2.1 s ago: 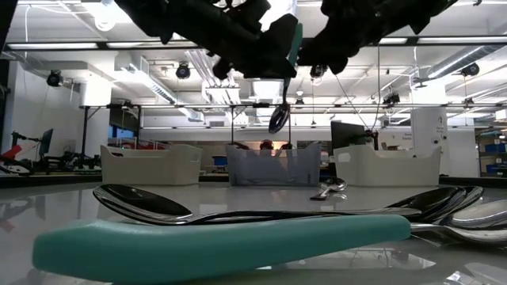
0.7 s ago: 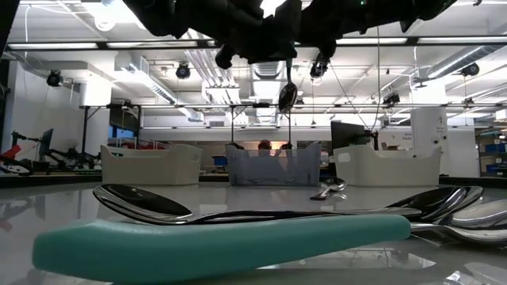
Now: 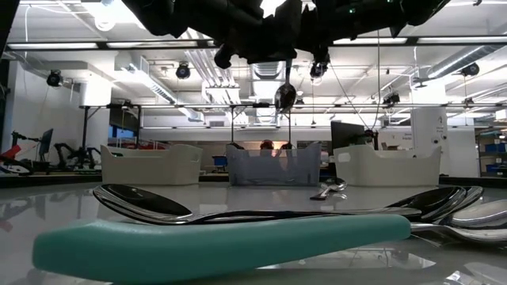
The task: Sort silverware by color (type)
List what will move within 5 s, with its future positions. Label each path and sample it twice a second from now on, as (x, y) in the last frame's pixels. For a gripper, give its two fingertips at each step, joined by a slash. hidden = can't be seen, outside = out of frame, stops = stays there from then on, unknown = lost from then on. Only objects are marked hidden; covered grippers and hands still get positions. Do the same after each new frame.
teal-handled spoon: (288, 62) (296, 71) (353, 96) (390, 127) (382, 153) (379, 168) stops
robot's left gripper: (289, 57)/(292, 56) (287, 60)/(294, 57) (284, 67)/(296, 63) (284, 67)/(295, 63) (281, 72)/(292, 70) (290, 114)/(297, 111) (289, 148)/(296, 145) (276, 155)/(282, 154) (219, 165)/(223, 170) (174, 152)/(178, 159) (169, 150)/(173, 157)
robot's right gripper: (274, 39)/(274, 39) (280, 52)/(280, 53) (336, 93)/(336, 93) (363, 125)/(363, 125) (365, 131)/(366, 128) (349, 112)/(349, 116) (364, 112)/(360, 116) (362, 120)/(353, 123) (346, 165)/(335, 165) (334, 183)/(323, 183) (329, 184)/(320, 183)

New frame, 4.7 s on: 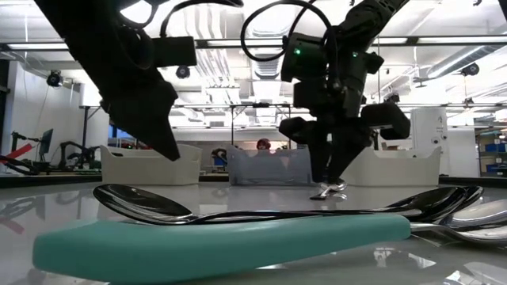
small silver spoon: (330, 188) (330, 188) (328, 189) (320, 176) (298, 143) (277, 123) hidden hidden hidden hidden hidden
robot's left gripper: (172, 150)/(176, 157) (166, 150)/(171, 156) (166, 150)/(170, 156) (168, 147)/(173, 154) (168, 147)/(174, 153) (171, 144)/(178, 150) (171, 144)/(178, 150) (188, 128)/(198, 132) (205, 127)/(215, 131) stops
robot's right gripper: (327, 182)/(317, 181) (332, 186)/(324, 186) (327, 192)/(321, 191) (325, 190)/(325, 190) (280, 130)/(280, 130) (272, 135)/(272, 135) (278, 140)/(278, 138) (332, 120)/(333, 121) (410, 136)/(409, 139) (505, 144)/(491, 149) outside

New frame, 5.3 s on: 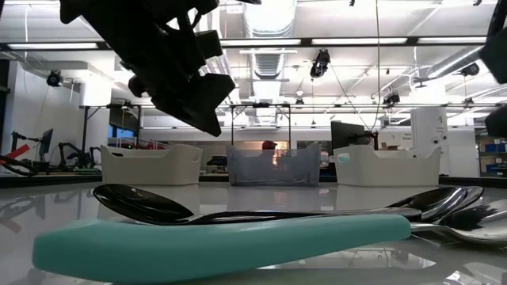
teal-handled spoon: hidden hidden (501, 196) (504, 199) (491, 100) (442, 63) (409, 54) (400, 87) (392, 120) hidden hidden
robot's right gripper: outside outside outside outside outside outside (374, 43)/(374, 43) (373, 93)/(373, 92) (381, 123)/(381, 122) (382, 133)/(382, 130) (381, 137)/(383, 138)

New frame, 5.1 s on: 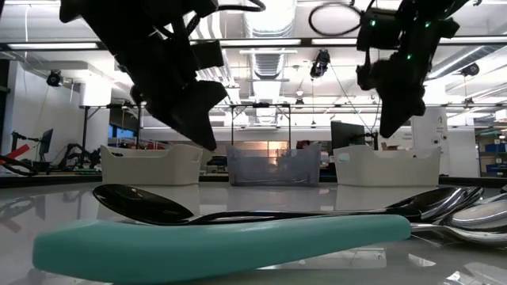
robot's left gripper: (205, 143)/(213, 147) (253, 129)/(262, 127) (257, 131)/(265, 127) (275, 105)/(283, 99) (271, 109)/(279, 104) (270, 109)/(277, 105) (266, 113)/(273, 109) (266, 113)/(273, 109) (265, 113)/(273, 110) (266, 113)/(273, 110) (268, 108)/(276, 105)
robot's right gripper: (383, 134)/(385, 136) (416, 125)/(413, 128) (484, 134)/(469, 137) outside/(494, 186) outside/(504, 197) outside/(501, 188) outside outside outside outside outside

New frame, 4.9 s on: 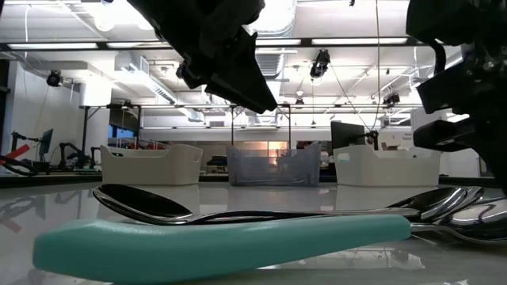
large silver spoon: hidden hidden hidden (299, 60) (299, 60) (297, 54) (297, 52) (295, 51) (293, 46) (294, 38) (268, 41)
robot's left gripper: (265, 111)/(273, 108) (274, 93)/(285, 90) (270, 78)/(283, 75) (262, 56)/(276, 49) (266, 35)/(279, 27) (260, 37)/(273, 29) (259, 36)/(273, 28) (269, 25)/(278, 19) (278, 18)/(278, 18) (282, 6)/(282, 6) (273, 1)/(273, 1)
robot's right gripper: outside (403, 147)/(403, 147) (335, 104)/(335, 104) (299, 65)/(299, 65) (300, 69)/(300, 69) (299, 60)/(299, 60) (299, 59)/(299, 59) (295, 58)/(295, 58) (291, 50)/(291, 50) (291, 44)/(291, 44) (296, 35)/(299, 34)

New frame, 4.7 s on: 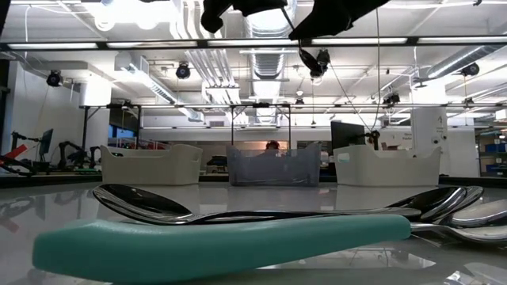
large silver spoon: (295, 34) (250, 46) (208, 65) (190, 107) hidden hidden hidden hidden hidden hidden hidden
robot's left gripper: (284, 3)/(284, 3) (252, 10)/(252, 10) (221, 51)/(221, 51) (209, 85)/(209, 85) (177, 128)/(177, 128) (165, 138)/(165, 138) (170, 129)/(170, 136) (174, 99)/(180, 106) (177, 105)/(187, 110) (203, 106)/(210, 113) (279, 40)/(286, 35)
robot's right gripper: (291, 39)/(292, 38) (304, 42)/(306, 40) (329, 73)/(331, 72) (337, 81)/(339, 79) (334, 79)/(336, 77) (331, 76)/(334, 75) (331, 76)/(334, 75) (332, 77)/(334, 75) (339, 83)/(340, 81) (340, 86)/(342, 87) (477, 111)/(471, 120)

